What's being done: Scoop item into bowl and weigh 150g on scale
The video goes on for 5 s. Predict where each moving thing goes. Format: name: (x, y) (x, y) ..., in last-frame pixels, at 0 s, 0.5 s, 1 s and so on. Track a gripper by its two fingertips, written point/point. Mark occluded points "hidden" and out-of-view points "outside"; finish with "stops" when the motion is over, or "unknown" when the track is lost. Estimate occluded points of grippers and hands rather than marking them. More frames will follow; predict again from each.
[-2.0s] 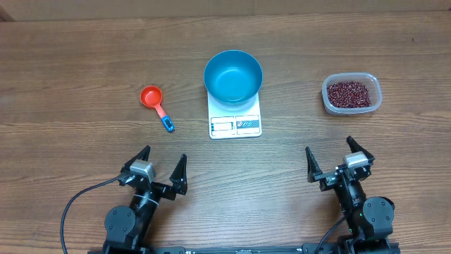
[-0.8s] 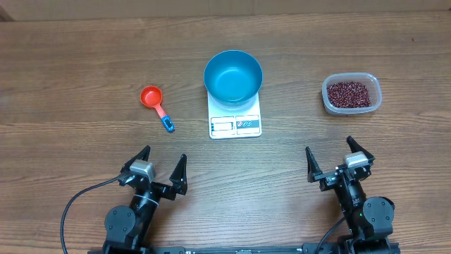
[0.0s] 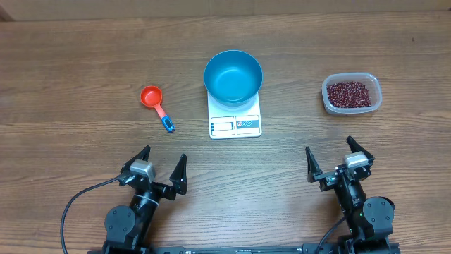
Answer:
robot's left gripper: (150, 147)/(184, 156) (150, 147)/(184, 156) (151, 147)/(185, 156) (143, 147)/(179, 156) (132, 139)/(173, 146) (129, 112)/(172, 117) (129, 93)/(171, 93) (134, 101)/(173, 100) (139, 107)/(176, 106) (121, 112)/(156, 105) (119, 109)/(153, 100)

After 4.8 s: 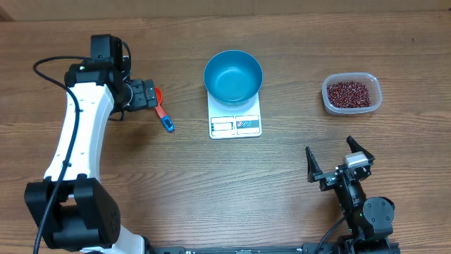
robot's left gripper: (117, 108)/(152, 100) (125, 116)/(156, 107) (125, 106)/(156, 95) (123, 106)/(153, 93) (123, 108)/(152, 95) (126, 114)/(155, 101) (126, 112)/(154, 99) (124, 113)/(153, 100) (126, 115)/(154, 103) (130, 113)/(150, 104) (137, 110)/(143, 108)

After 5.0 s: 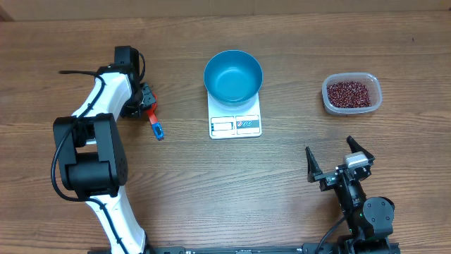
red scoop with blue handle: (150, 111) (145, 105) (140, 98) (166, 117) (191, 135) (205, 142) (209, 141) (210, 138) (212, 133) (219, 126) (233, 119)
robot's left gripper: (137, 110)/(143, 108) (140, 108)/(140, 108) (128, 92)/(128, 91) (123, 117)/(123, 117) (175, 133)/(175, 133) (190, 139)/(190, 139) (191, 138)/(191, 138) (191, 137)/(191, 137) (194, 133)/(194, 133) (203, 125)/(203, 125) (217, 122)/(217, 122)
robot's right gripper: (310, 148)/(347, 138) (310, 148)/(347, 138) (310, 148)/(347, 138) (310, 148)/(347, 138) (310, 148)/(347, 138) (313, 146)/(352, 137) (305, 152)/(339, 142) (287, 137)/(314, 120) (271, 156)/(276, 124) (270, 127)/(276, 124) (271, 120)/(277, 121)

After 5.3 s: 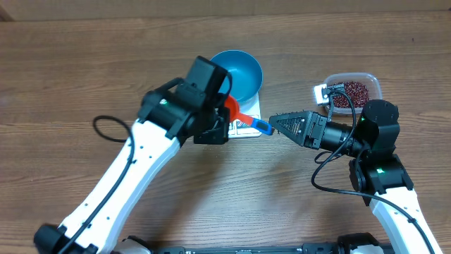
red scoop with blue handle: (242, 116) (252, 115) (259, 113) (265, 111) (266, 109) (267, 108) (268, 104) (269, 101) (269, 100) (268, 100) (269, 95)
robot's left gripper: (229, 122)/(229, 122) (242, 119)/(242, 119) (249, 116)/(249, 116) (250, 114)/(250, 114) (252, 113)/(252, 113) (252, 112)/(252, 112) (252, 105)/(252, 105) (253, 104)/(253, 103) (253, 102)/(253, 102) (252, 122)/(254, 82) (254, 120)/(258, 80)
robot's right gripper: (271, 120)/(277, 121) (272, 119)/(277, 120) (273, 119)/(276, 120) (274, 119)/(276, 119) (274, 119)/(276, 119) (274, 118)/(276, 119) (276, 112)/(278, 113) (276, 111)/(278, 112) (277, 111)/(277, 111) stops

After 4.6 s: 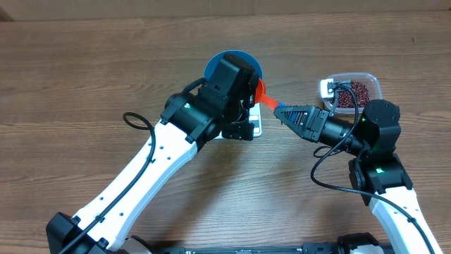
red scoop with blue handle: (268, 99) (269, 94) (275, 89) (298, 85) (328, 91) (343, 106) stops
robot's left gripper: (252, 123)/(255, 82) (252, 120)/(257, 79) (222, 124)/(239, 85) (214, 129)/(221, 125) (213, 122)/(213, 122) (228, 115)/(229, 115) (265, 140)/(265, 140) (254, 138)/(254, 139) (248, 141)/(248, 141) (241, 134)/(241, 134) (242, 134)/(242, 134)
robot's right gripper: (277, 111)/(277, 111) (279, 107)/(279, 107) (283, 102)/(283, 102) (308, 98)/(308, 98) (335, 111)/(335, 111) (345, 122)/(345, 122) stops

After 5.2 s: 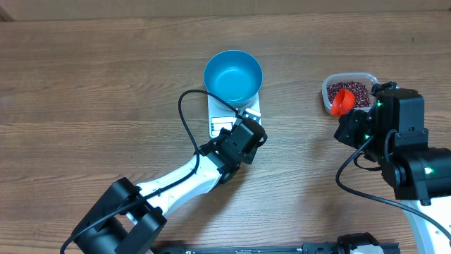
robot's left gripper: (243, 135)/(243, 135) (244, 135)/(244, 135) (238, 124)/(238, 124) stops

